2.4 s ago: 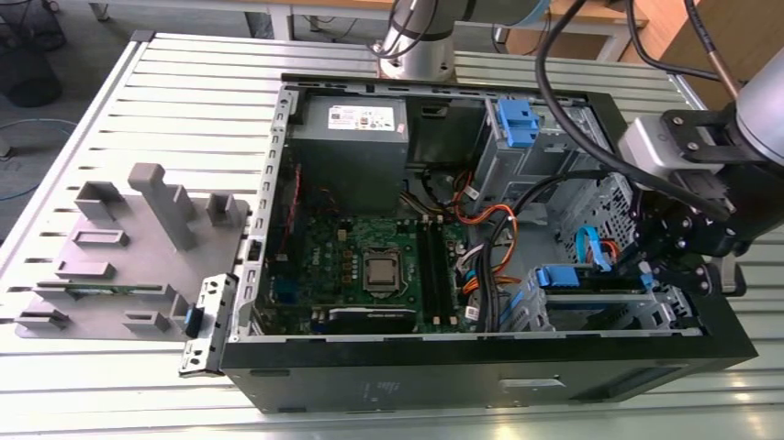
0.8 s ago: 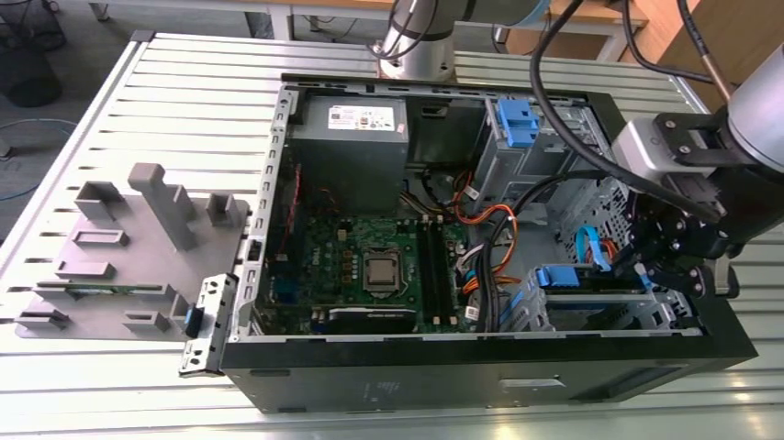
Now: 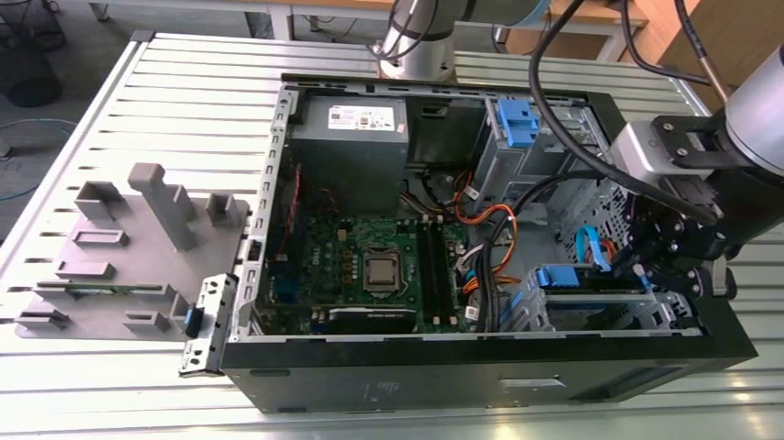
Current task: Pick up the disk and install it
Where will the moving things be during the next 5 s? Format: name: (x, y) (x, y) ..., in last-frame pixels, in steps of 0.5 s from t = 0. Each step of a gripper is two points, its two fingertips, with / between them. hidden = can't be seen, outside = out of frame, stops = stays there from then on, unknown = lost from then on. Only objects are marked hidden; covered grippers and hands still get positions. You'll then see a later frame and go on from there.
gripper: (621, 265)/(623, 271) (621, 266)/(623, 272) (619, 268)/(622, 274) (619, 268)/(621, 274) (617, 265)/(622, 277) (618, 264)/(623, 277) (624, 258)/(629, 271) (632, 251)/(637, 264) (639, 245)/(644, 258) stops

